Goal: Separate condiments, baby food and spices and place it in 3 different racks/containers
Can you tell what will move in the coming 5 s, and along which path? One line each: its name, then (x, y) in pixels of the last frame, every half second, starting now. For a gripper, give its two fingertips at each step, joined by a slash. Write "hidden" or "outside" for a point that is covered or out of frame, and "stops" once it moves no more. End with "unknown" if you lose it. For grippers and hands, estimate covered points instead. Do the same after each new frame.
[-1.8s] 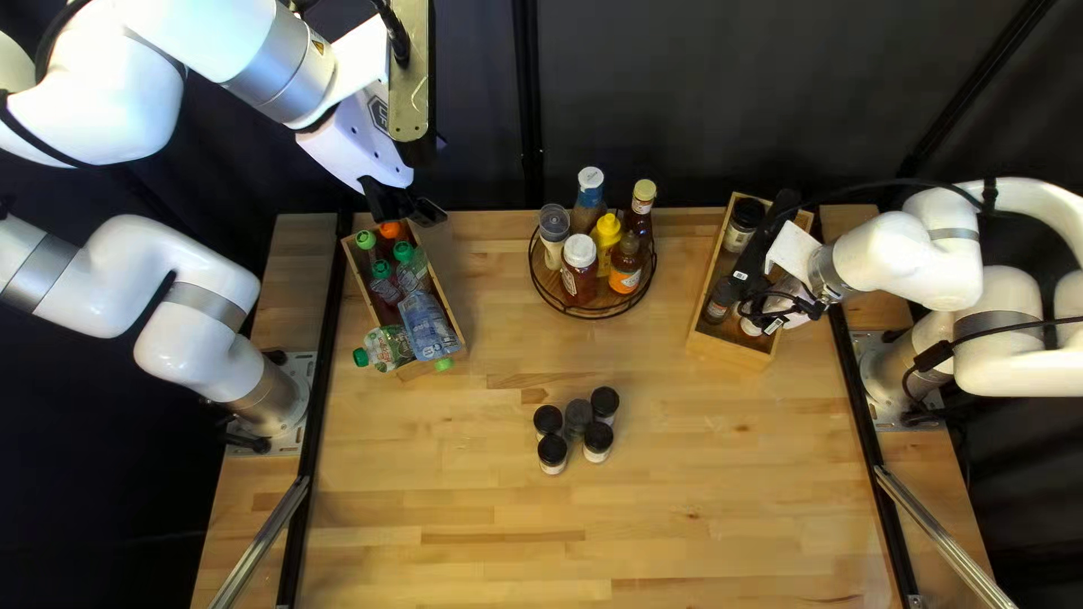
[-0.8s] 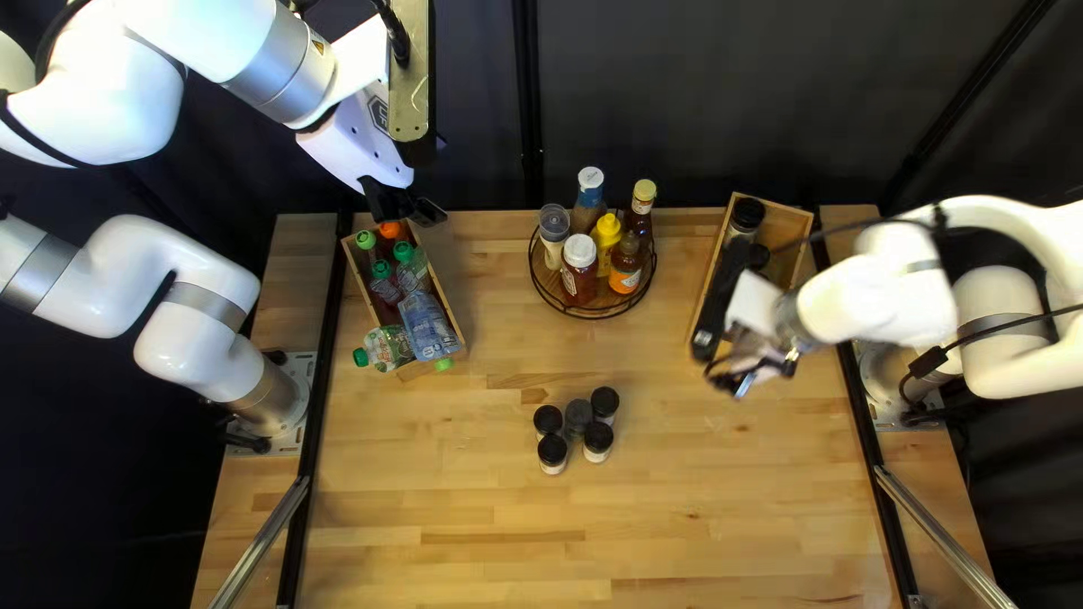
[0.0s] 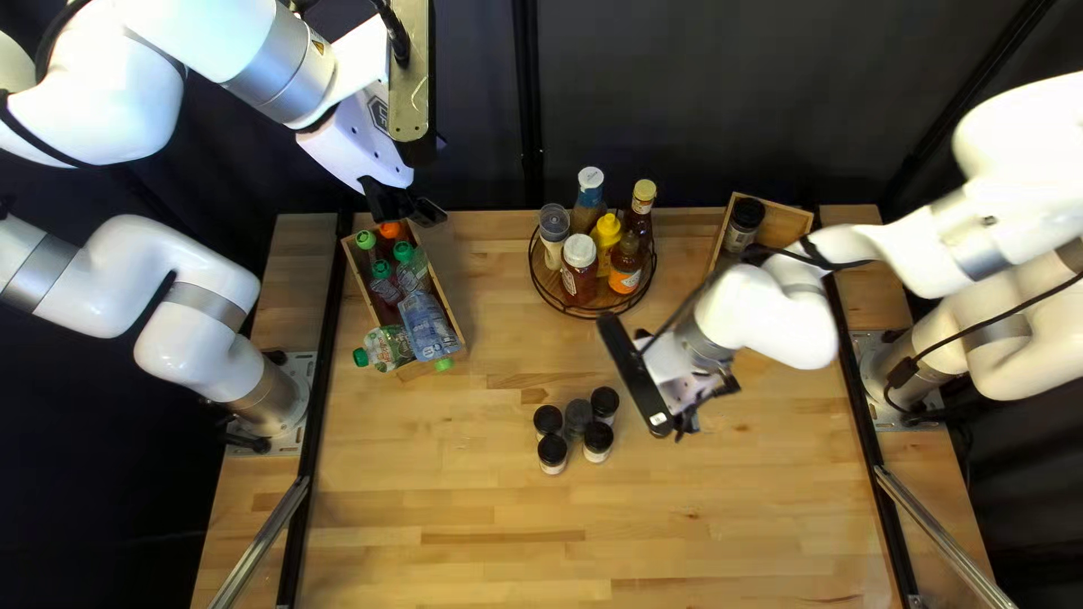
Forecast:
black-lidded spice jar with white and orange label: (604, 406) (604, 406) (623, 403) (686, 331) (737, 268) (775, 224) (787, 219) (786, 223) (784, 232) (782, 239) hidden
right gripper: (658, 428)/(636, 391) (619, 420)/(597, 389) (635, 409)/(614, 384) (698, 337)/(682, 309) (746, 273)/(737, 243) (779, 229)/(781, 200) (789, 226)/(794, 197) (787, 231)/(794, 200) (780, 243)/(789, 205) (761, 267)/(768, 223) (693, 347)/(690, 300)

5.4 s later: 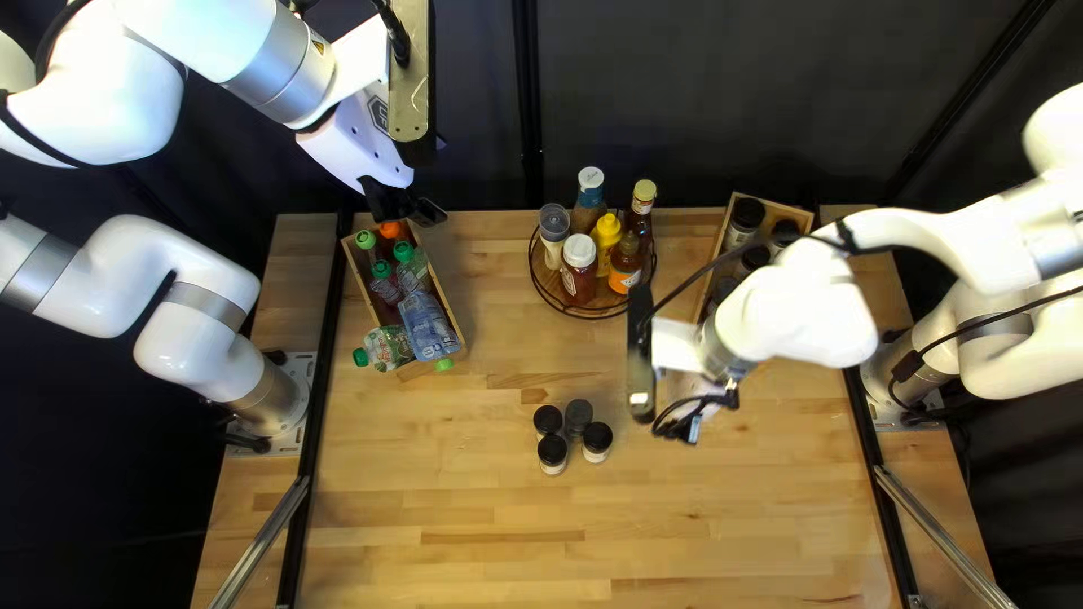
black-lidded spice jar with white label: (597, 442) (598, 441) (608, 434) (618, 427) (642, 405) (708, 339) (733, 317) (735, 316) hidden hidden hidden
right gripper: (653, 423)/(652, 377) (608, 458)/(620, 418) (613, 448)/(624, 412) (619, 438)/(629, 406) (639, 413)/(649, 384) (706, 343)/(718, 316) (730, 322)/(745, 296) (730, 323)/(745, 296) (709, 355)/(721, 322) (685, 391)/(693, 352) (640, 438)/(633, 399)

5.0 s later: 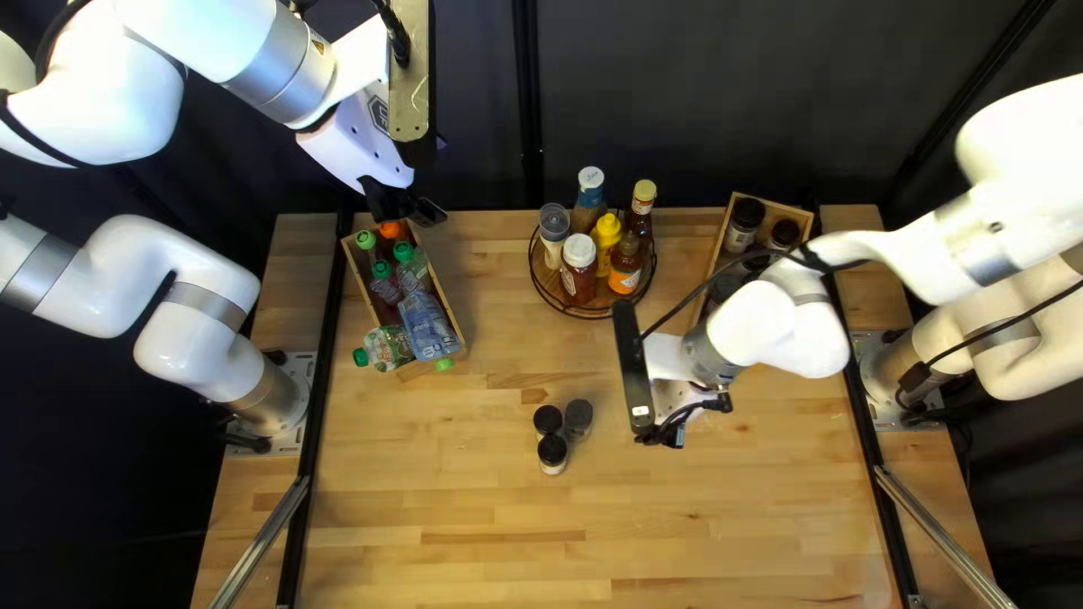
gray-lidded herb jar: (577, 420) (577, 420) (577, 420) (605, 410) (672, 351) (715, 281) (728, 256) (741, 231) (734, 244) (731, 252) (731, 252)
right gripper: (643, 438)/(636, 399) (601, 438)/(592, 399) (585, 430)/(578, 401) (611, 418)/(603, 388) (678, 356)/(671, 327) (720, 285)/(719, 256) (731, 261)/(735, 232) (742, 238)/(751, 209) (735, 252)/(745, 222) (727, 301)/(732, 257) (679, 409)/(661, 351)

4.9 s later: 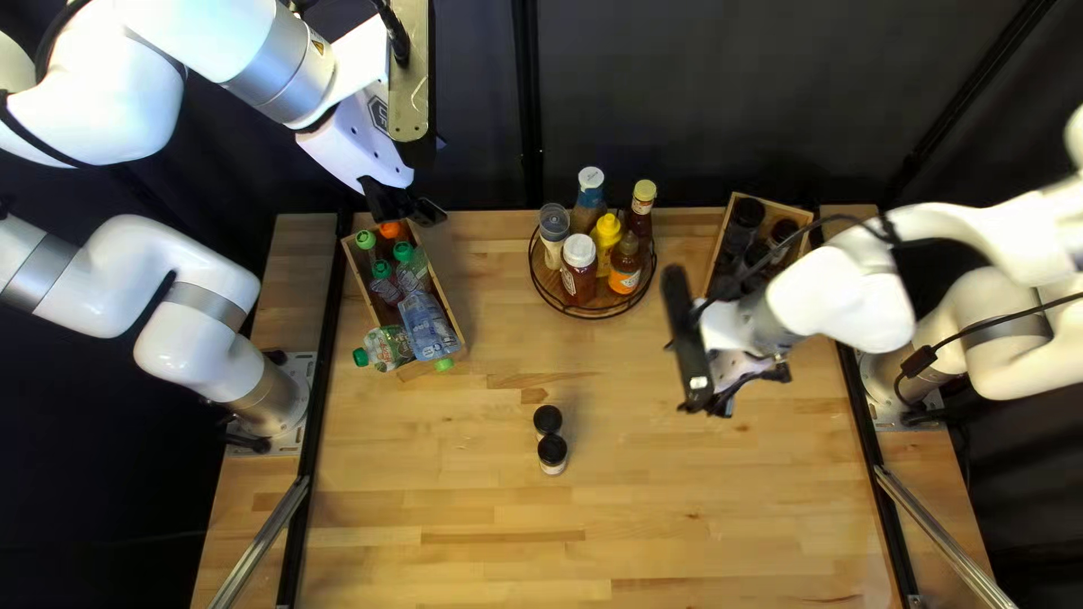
black-lidded spice jar with white label: (548, 425) (548, 425) (548, 425) (548, 425) (580, 399) (613, 373) (677, 332) (709, 310) stops
right gripper: (685, 408)/(668, 348) (645, 417)/(624, 367) (605, 425)/(579, 385) (565, 434)/(535, 404) (594, 406)/(568, 378) (627, 375)/(604, 351) (687, 335)/(671, 308) (720, 314)/(708, 287) (721, 317)/(711, 289) stops

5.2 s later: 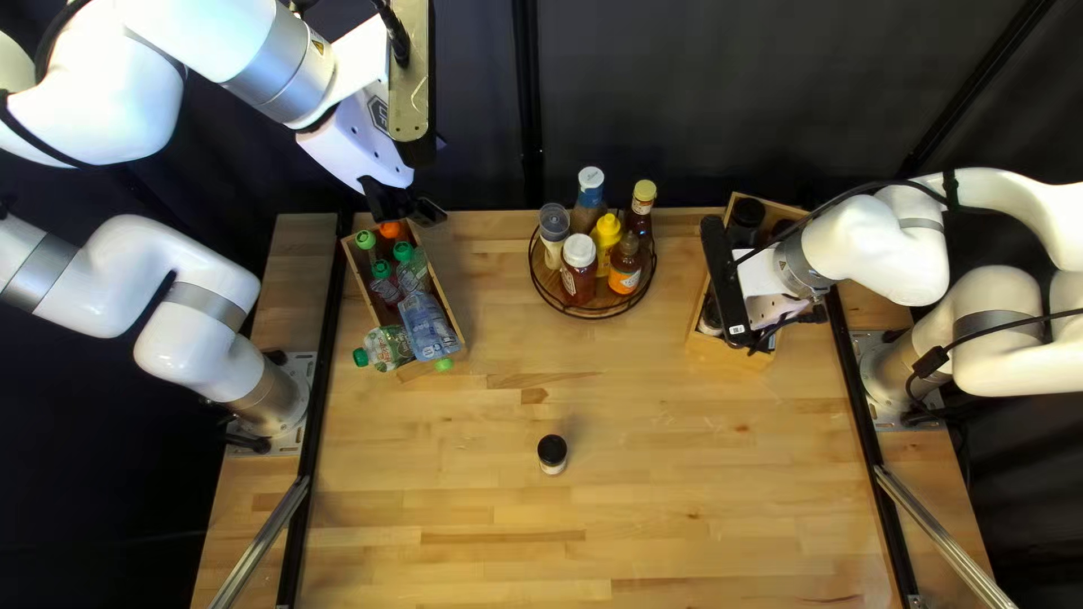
black-lidded spice jar with white label: (552, 453) (552, 453) (552, 453) (553, 453) (560, 450) (592, 420) (662, 349) (736, 272) (780, 251) stops
right gripper: (721, 326)/(711, 289) (675, 394)/(658, 335) (618, 438)/(602, 382) (576, 468)/(561, 418) (571, 462)/(559, 426) (599, 426)/(588, 397) (668, 351)/(662, 322) (739, 276)/(745, 247) (779, 257)/(793, 229) stops

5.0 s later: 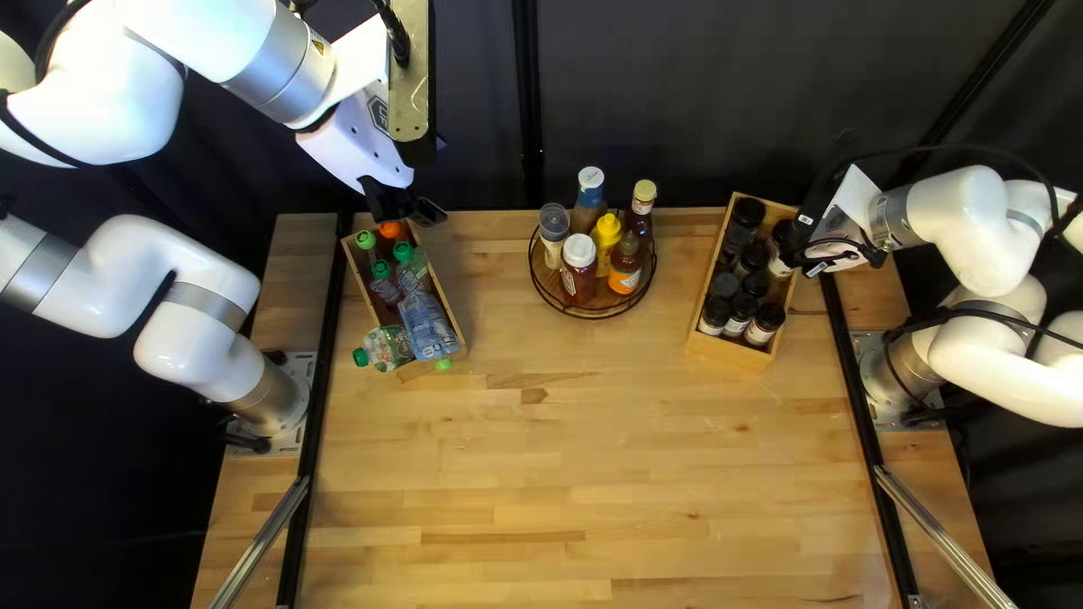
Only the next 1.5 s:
black-lidded spice jar with white label: (785, 255) (775, 276) stops
right gripper: (783, 261)/(799, 235) (772, 280)/(791, 241) (777, 265)/(760, 221) (792, 230)/(768, 176)

